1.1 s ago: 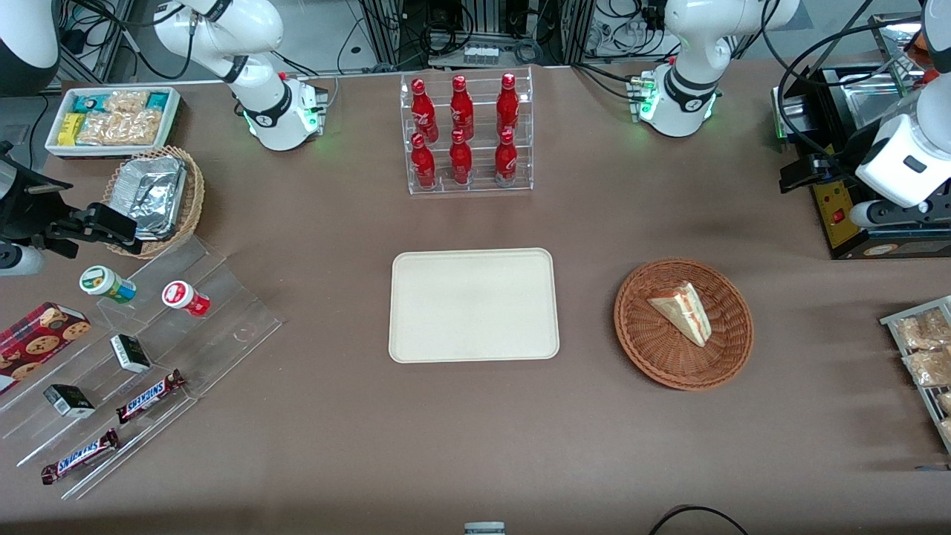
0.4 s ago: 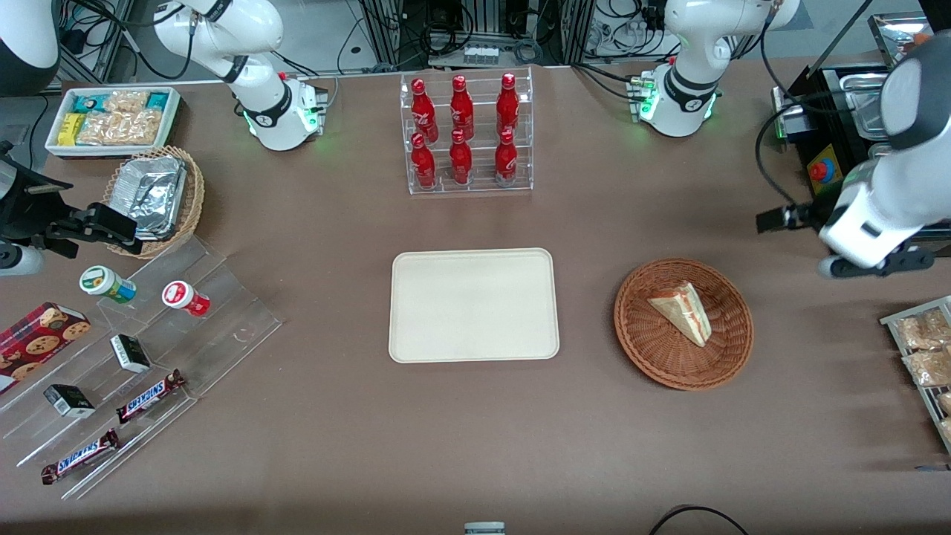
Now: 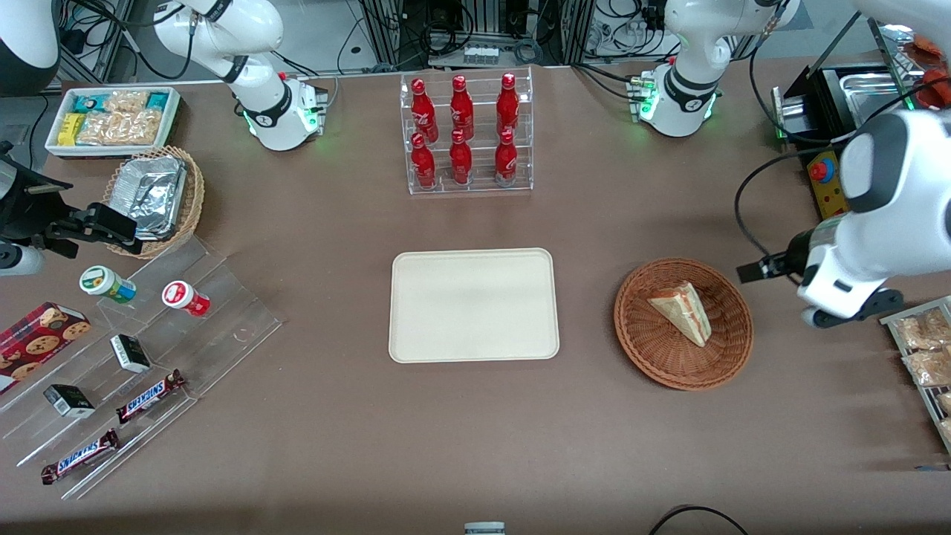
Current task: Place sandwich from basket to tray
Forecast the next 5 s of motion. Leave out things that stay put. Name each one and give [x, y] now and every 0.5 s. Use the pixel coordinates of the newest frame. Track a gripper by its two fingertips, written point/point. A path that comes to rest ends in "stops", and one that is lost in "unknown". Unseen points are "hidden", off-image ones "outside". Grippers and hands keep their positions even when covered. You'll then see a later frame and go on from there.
gripper: [743, 272]/[791, 258] [712, 303]/[754, 284] [684, 327]/[721, 303] [685, 333]/[721, 309] [677, 337]/[712, 313] [677, 330]/[712, 306] [675, 317]/[708, 294] [671, 309]/[703, 286] [668, 311]/[699, 288] [671, 308]/[691, 293] [677, 305]/[686, 298]

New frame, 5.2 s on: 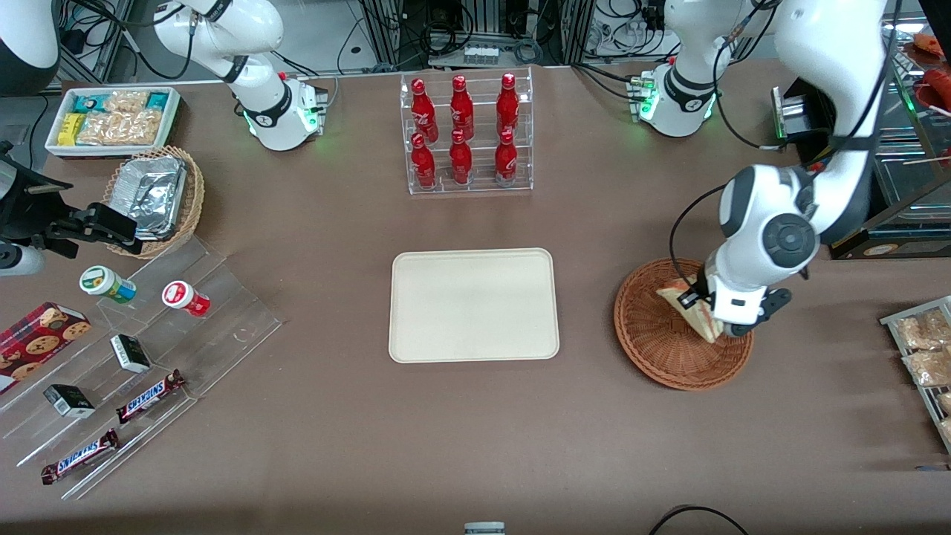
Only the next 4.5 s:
triangular sandwich: [691, 311] [671, 299] [599, 294] [544, 306] [490, 319] [482, 316] stops
gripper: [689, 296]/[695, 292] [674, 281]/[681, 277] [593, 270]/[600, 267] [499, 291]/[506, 289] [483, 303]/[490, 302] [475, 295]/[482, 295] [462, 304]/[492, 301] [509, 294]/[555, 277] [677, 285]/[724, 258] [759, 222]/[812, 200]

